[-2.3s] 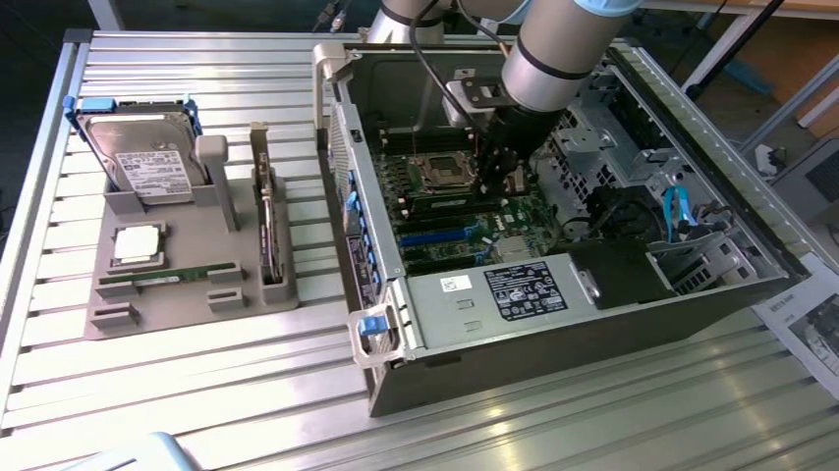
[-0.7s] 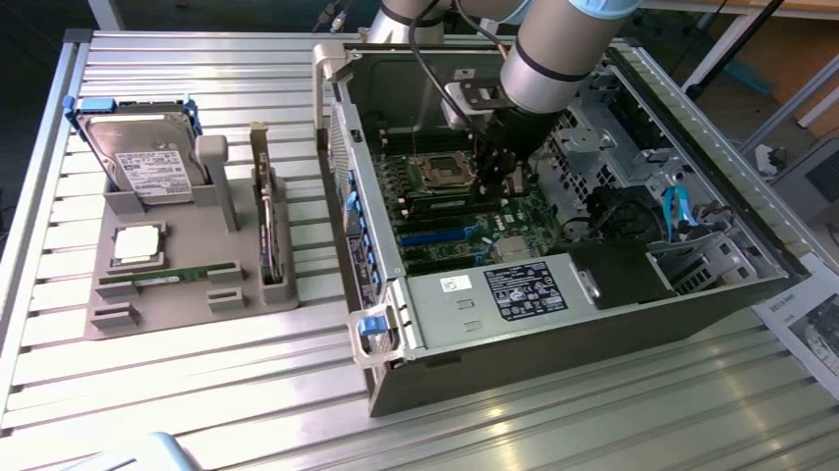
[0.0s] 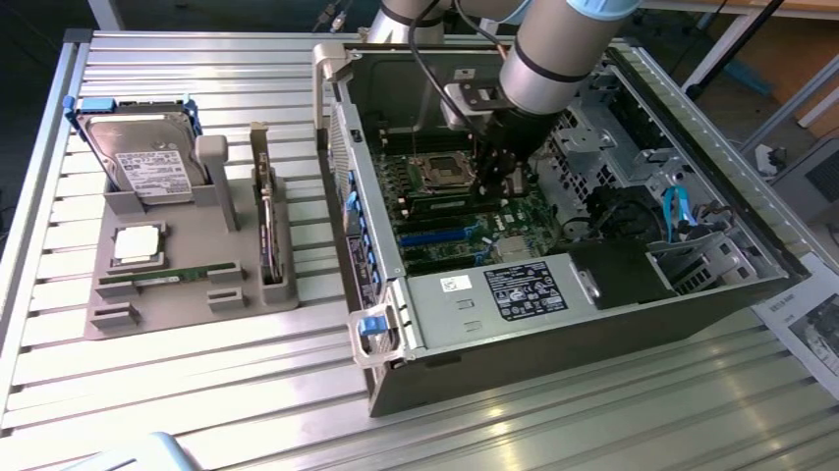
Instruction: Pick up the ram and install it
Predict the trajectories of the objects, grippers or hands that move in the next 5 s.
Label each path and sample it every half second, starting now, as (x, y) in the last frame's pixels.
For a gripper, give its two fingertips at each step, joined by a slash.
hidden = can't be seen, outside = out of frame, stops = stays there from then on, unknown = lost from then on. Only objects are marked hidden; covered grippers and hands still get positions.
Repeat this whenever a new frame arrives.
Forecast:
black robot gripper: (478, 200)/(476, 191) (478, 201)/(475, 192) (477, 202)/(475, 193) (477, 203)/(475, 194) (476, 204)/(474, 194) (476, 204)/(473, 195) (478, 201)/(475, 192) (482, 192)/(480, 183) (488, 184)/(486, 175) (495, 175)/(492, 166) (502, 166)/(499, 156)

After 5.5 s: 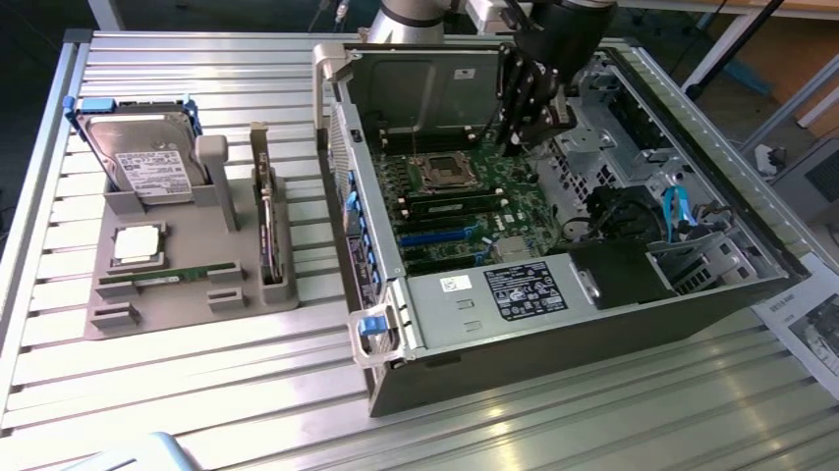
black robot gripper: (510, 156)/(506, 145) (510, 156)/(506, 145) (510, 156)/(506, 145) (509, 153)/(507, 148) (509, 152)/(507, 149) (509, 152)/(507, 149) (509, 152)/(507, 149) (510, 151)/(509, 149) (518, 150)/(517, 148) (532, 150)/(531, 148) (534, 152)/(532, 150)

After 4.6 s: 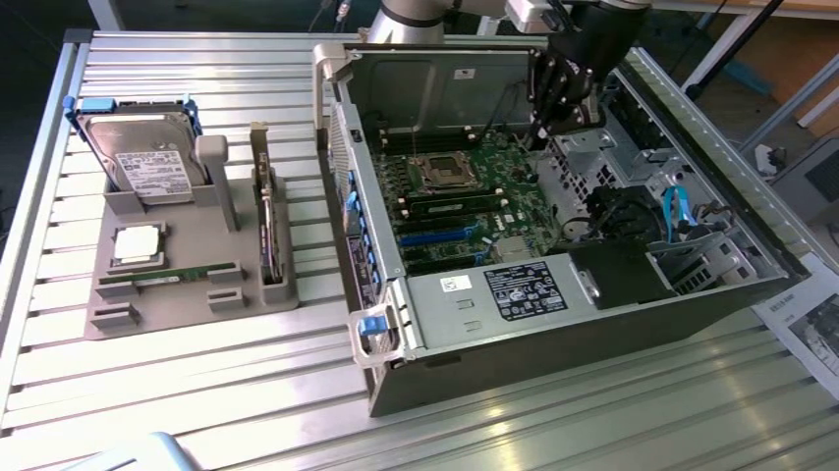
black robot gripper: (535, 150)/(534, 148) (533, 153)/(532, 150) (531, 156)/(530, 153) (528, 162)/(527, 160) (526, 166)/(525, 164) (524, 169)/(523, 166) (523, 169)/(522, 166) stops

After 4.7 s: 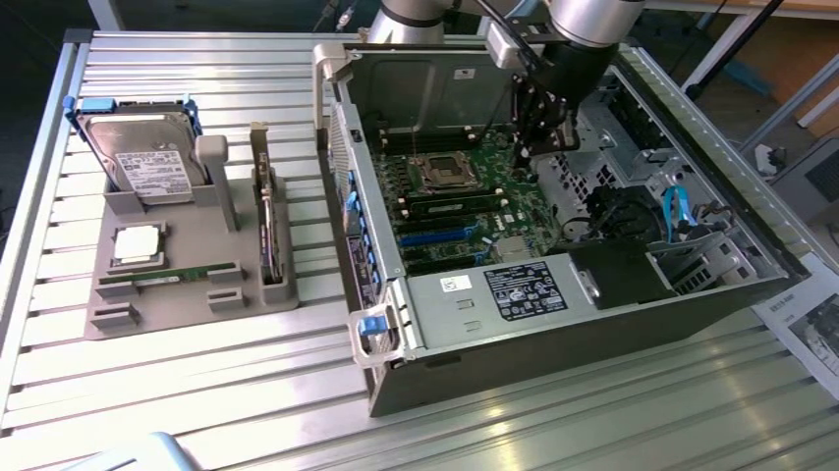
black robot gripper: (518, 167)/(516, 165) (517, 171)/(516, 169) (516, 175)/(514, 172) (514, 178)/(513, 175) (513, 179)/(512, 176) (512, 180)/(510, 178) (511, 182)/(509, 179) (509, 184)/(508, 182) stops

